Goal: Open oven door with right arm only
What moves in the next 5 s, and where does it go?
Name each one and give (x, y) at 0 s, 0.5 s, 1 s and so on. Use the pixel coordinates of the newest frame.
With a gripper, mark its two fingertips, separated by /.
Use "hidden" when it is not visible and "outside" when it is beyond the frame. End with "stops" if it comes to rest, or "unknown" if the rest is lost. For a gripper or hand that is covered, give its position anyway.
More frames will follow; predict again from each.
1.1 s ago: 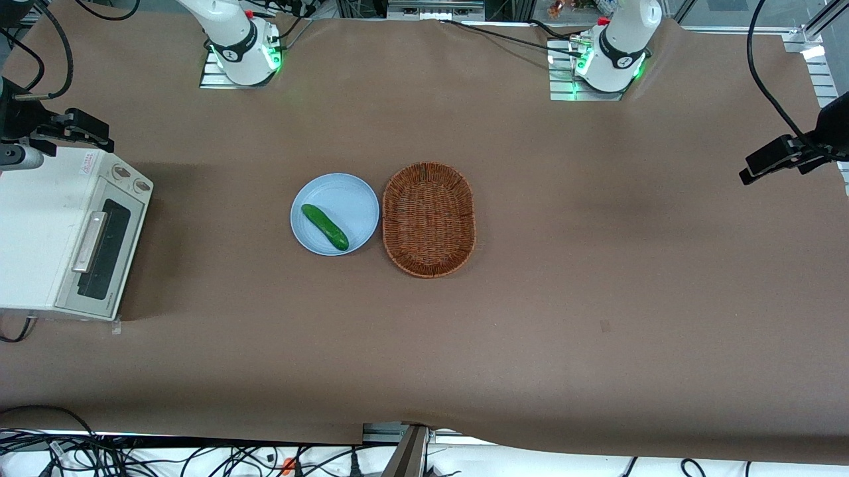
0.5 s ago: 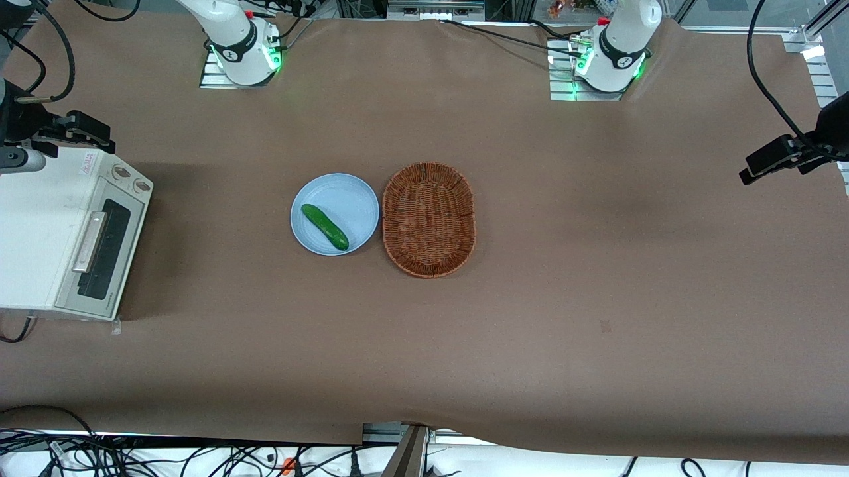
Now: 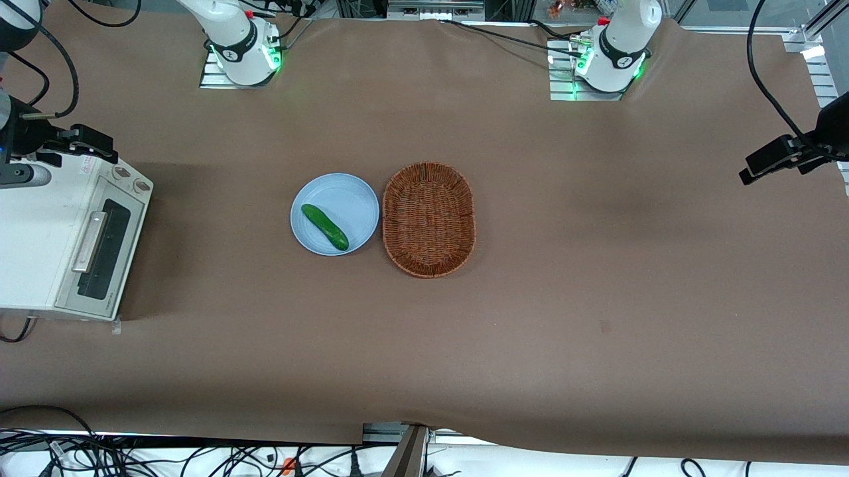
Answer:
oven door with glass window: (103, 250) (103, 250) (103, 250) (103, 250) (103, 250) (103, 250) (103, 250) (115, 251) (138, 254) (157, 259) (161, 262)
left gripper: (117, 162)/(113, 148) (112, 185)/(109, 173) (107, 209)/(105, 198) (98, 237)/(87, 233) (96, 242)/(84, 239) (95, 244)/(84, 241) (94, 244)/(85, 241) (114, 245)/(105, 242) (148, 250)/(139, 246) (174, 258)/(167, 254) (177, 263)/(169, 256)

